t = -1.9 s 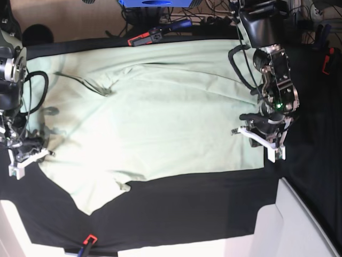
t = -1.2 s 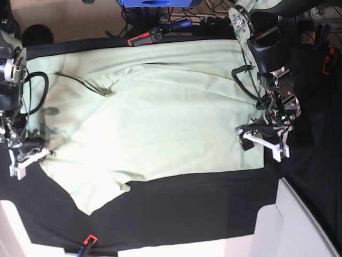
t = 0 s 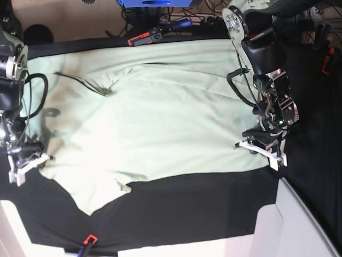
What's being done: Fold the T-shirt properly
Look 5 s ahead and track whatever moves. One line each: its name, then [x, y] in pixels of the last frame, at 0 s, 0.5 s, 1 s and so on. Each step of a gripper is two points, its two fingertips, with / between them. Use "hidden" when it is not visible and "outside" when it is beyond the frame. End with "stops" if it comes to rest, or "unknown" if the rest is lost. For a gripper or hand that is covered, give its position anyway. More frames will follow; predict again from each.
pale green T-shirt: [139, 117] [138, 116] [137, 114] [135, 110] stops
robot's left gripper: [252, 147]/[251, 147] [247, 142]/[246, 142] [252, 135]/[250, 135] [250, 113]/[249, 113] [267, 111]/[251, 111] [275, 124]/[257, 125] [275, 121]/[257, 122] [277, 122]/[258, 122] [280, 123]/[262, 124] [285, 113]/[260, 120] [275, 117]/[250, 125]
robot's right gripper: [44, 164]/[43, 163] [43, 164]/[43, 164] [45, 158]/[44, 158] [48, 151]/[47, 151] [49, 150]/[38, 147] [54, 170]/[42, 165] [61, 161]/[45, 154] [61, 161]/[47, 154] [55, 157]/[55, 156] stops

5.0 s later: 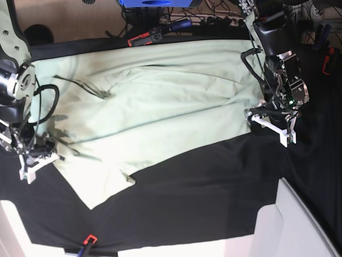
pale green T-shirt: [134, 109] [134, 109] [138, 112] [141, 116] [140, 117] [139, 117] [138, 117] [135, 108] [131, 101] stops
robot's left gripper: [275, 117]/[250, 125] [265, 120]/[261, 121] [270, 147]/[269, 147] [260, 177]/[259, 177] [262, 179]/[261, 179] [263, 172]/[262, 172] [267, 164]/[266, 164] [266, 139]/[265, 139] [266, 121]/[265, 120] [265, 105]/[264, 105] [272, 104]/[261, 103]
robot's right gripper: [55, 157]/[55, 156] [55, 157]/[55, 156] [55, 167]/[54, 167] [51, 182]/[50, 182] [49, 181]/[48, 181] [39, 181]/[38, 180] [36, 177]/[35, 177] [38, 156]/[37, 156] [31, 148]/[30, 147] [36, 134]/[36, 134] [41, 134]/[34, 130]

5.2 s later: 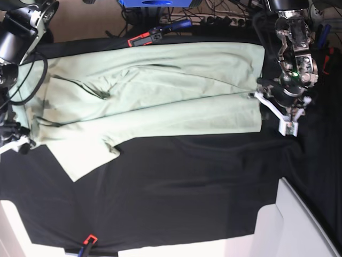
pale green T-shirt: [130, 100] [130, 100] [130, 100] [130, 100] [131, 100] [131, 99] [132, 98] [135, 95] stops
robot's left gripper: [280, 114]/[264, 113] [291, 119]/[275, 118] [309, 106]/[294, 108] [306, 104]/[291, 105] [308, 104]/[293, 105] [307, 104]/[292, 105] [308, 110]/[293, 111] [308, 110]/[293, 111] [308, 110]/[293, 111] [308, 110]/[293, 111] [303, 112]/[288, 112]
robot's right gripper: [29, 149]/[21, 144] [60, 164]/[51, 162] [67, 166]/[49, 162] [77, 162]/[59, 160] [75, 161]/[75, 161] [79, 177]/[79, 177] [60, 162]/[59, 162] [60, 125]/[59, 125] [58, 109]/[57, 109] [57, 97]/[56, 97] [67, 91]/[65, 91]

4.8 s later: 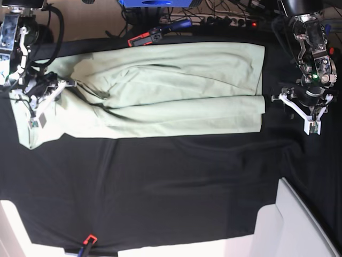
robot's left gripper: [303, 113]/[288, 113] [304, 112]/[289, 112] [302, 113]/[287, 114] [278, 125]/[258, 127] [213, 116]/[212, 116] [222, 116]/[221, 116] [229, 127]/[228, 127] [231, 124]/[230, 124] [230, 124]/[229, 124] [249, 125]/[248, 125] [286, 100]/[259, 103]
robot's right gripper: [59, 94]/[58, 94] [65, 91]/[49, 87] [55, 103]/[39, 98] [66, 102]/[50, 100] [60, 127]/[45, 124] [49, 135]/[38, 131] [42, 137]/[42, 137] [35, 138]/[35, 138] [31, 141]/[31, 141] [31, 149]/[31, 149] [42, 124]/[41, 124]

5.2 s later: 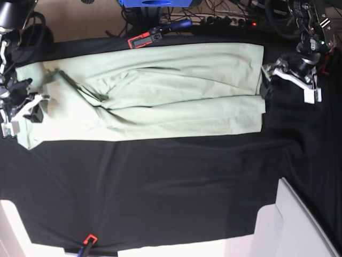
pale green T-shirt: [136, 95] [136, 95] [136, 95] [136, 94] [143, 98] [124, 99] [111, 99] [108, 98] stops
robot's left gripper: [286, 90]/[261, 94] [266, 96]/[246, 102] [238, 100]/[223, 102] [238, 97]/[237, 97] [240, 111]/[239, 111] [191, 115]/[189, 114] [152, 100]/[150, 99] [140, 103]/[134, 100] [98, 115]/[87, 105] [248, 122]/[248, 122] [316, 85]/[316, 85]
robot's right gripper: [42, 119]/[42, 119] [43, 114]/[43, 114] [43, 113]/[43, 113] [43, 114]/[43, 114] [43, 113]/[43, 113] [43, 113]/[43, 113] [43, 113]/[43, 113] [43, 113]/[43, 113] [48, 112]/[48, 112] [70, 107]/[70, 107] [108, 92]/[97, 102]

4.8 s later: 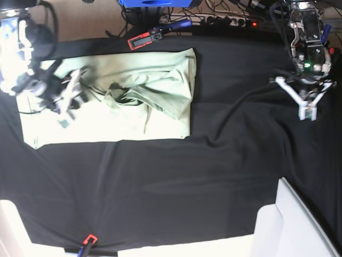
robot's left gripper: [298, 93]/[298, 93] [318, 81]/[318, 81] [316, 80]/[316, 80] stops
robot's right gripper: [87, 98]/[80, 103] [111, 94]/[99, 104] [123, 89]/[112, 99] [114, 98]/[114, 99] [100, 120]/[99, 120] [101, 127]/[88, 136] [142, 106]/[130, 125] [171, 106]/[160, 124] [181, 110]/[170, 127] [171, 105]/[165, 113] [164, 102]/[163, 103]

